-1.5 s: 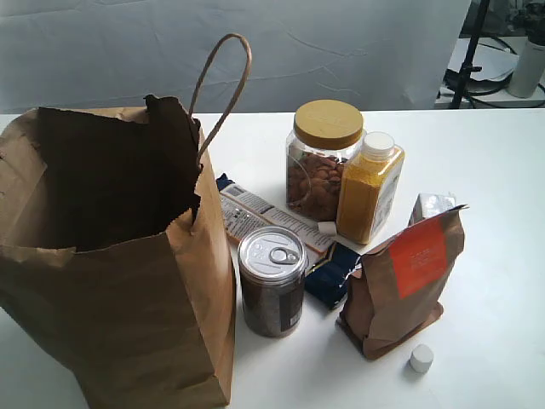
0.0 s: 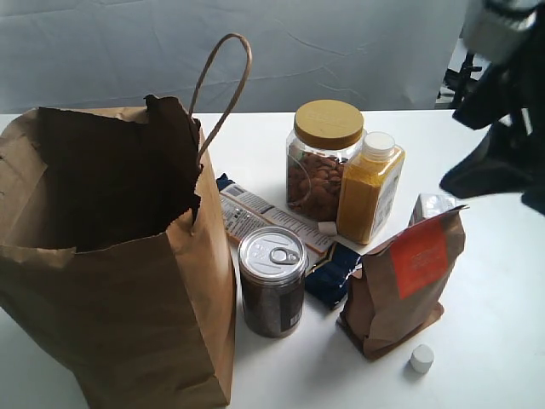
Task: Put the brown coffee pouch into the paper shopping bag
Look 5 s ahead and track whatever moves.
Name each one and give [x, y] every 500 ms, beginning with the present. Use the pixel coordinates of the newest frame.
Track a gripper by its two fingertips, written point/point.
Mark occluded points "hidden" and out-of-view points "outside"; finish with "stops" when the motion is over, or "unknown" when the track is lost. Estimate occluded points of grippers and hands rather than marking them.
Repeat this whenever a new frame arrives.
brown coffee pouch with red label: [403, 285] [403, 284] [403, 283] [414, 283] [427, 184] [420, 35] [295, 33] [141, 69] [114, 150] [136, 254] [141, 274]
robot's right gripper: [448, 192]/[458, 127] [415, 256]/[412, 195] [402, 291]/[398, 244] [395, 281]/[395, 260] [416, 188]/[422, 172] outside outside outside [108, 113]/[118, 100] [91, 74]/[124, 34] outside

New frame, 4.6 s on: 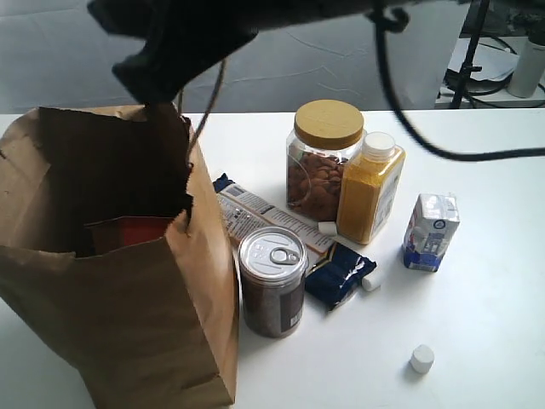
robot's right gripper: [98, 18]/outside outside [404, 80]/[405, 80] outside outside outside outside outside outside outside outside

